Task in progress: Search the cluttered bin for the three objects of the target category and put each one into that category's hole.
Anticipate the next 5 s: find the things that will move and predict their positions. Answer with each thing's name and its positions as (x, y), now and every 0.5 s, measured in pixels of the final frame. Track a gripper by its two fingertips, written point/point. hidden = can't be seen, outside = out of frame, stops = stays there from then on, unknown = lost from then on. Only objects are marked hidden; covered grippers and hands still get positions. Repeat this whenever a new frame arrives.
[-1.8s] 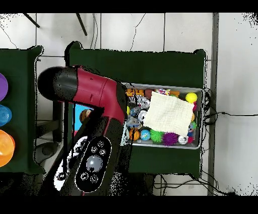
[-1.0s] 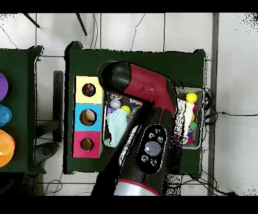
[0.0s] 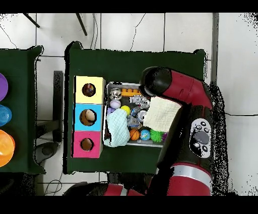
gripper: (154, 80)/(161, 85) (153, 85)/(159, 90) (153, 90)/(159, 94) (155, 89)/(162, 93) (159, 85)/(166, 89) (161, 85)/(168, 89) (161, 90)/(168, 93) (164, 96)/(171, 99) (163, 96)/(170, 100) (165, 96)/(165, 96) (160, 97)/(160, 97)

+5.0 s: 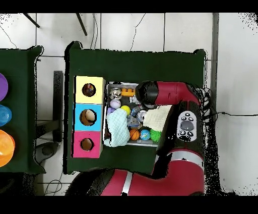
gripper: (160, 97)/(160, 97) (154, 99)/(154, 99) (132, 99)/(132, 99) (100, 103)/(100, 103) (82, 101)/(82, 101) (81, 98)/(81, 98) (85, 90)/(85, 90) (89, 87)/(89, 87) (88, 87)/(94, 90) (88, 87)/(94, 90) (86, 83)/(93, 88)

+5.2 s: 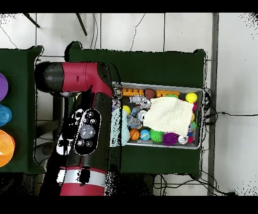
gripper: (85, 80)/(92, 84) (84, 74)/(88, 76) (84, 76)/(84, 76) (87, 81)/(87, 81) (92, 88)/(92, 88) (93, 91)/(93, 91) (90, 90)/(90, 90) (91, 91)/(91, 91) (90, 92)/(90, 92) (83, 90)/(83, 90) (86, 85)/(86, 85)

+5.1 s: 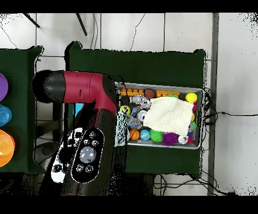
gripper: (90, 84)/(90, 84) (114, 76)/(117, 79) (135, 67)/(143, 75) (161, 67)/(167, 75) (164, 75)/(170, 82) (160, 78)/(166, 84) (163, 82)/(169, 88) (171, 89)/(177, 95) (173, 93)/(178, 99) (167, 94)/(172, 99) (164, 96)/(169, 101)

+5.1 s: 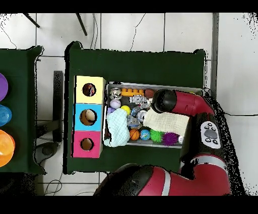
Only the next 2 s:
cream cloth: (168, 116) (168, 116) (166, 117) (160, 115) (144, 114)
gripper: (163, 97)/(169, 102) (161, 106)/(166, 110) (164, 110)/(164, 110) (155, 111)/(155, 111) (142, 110)/(142, 110)

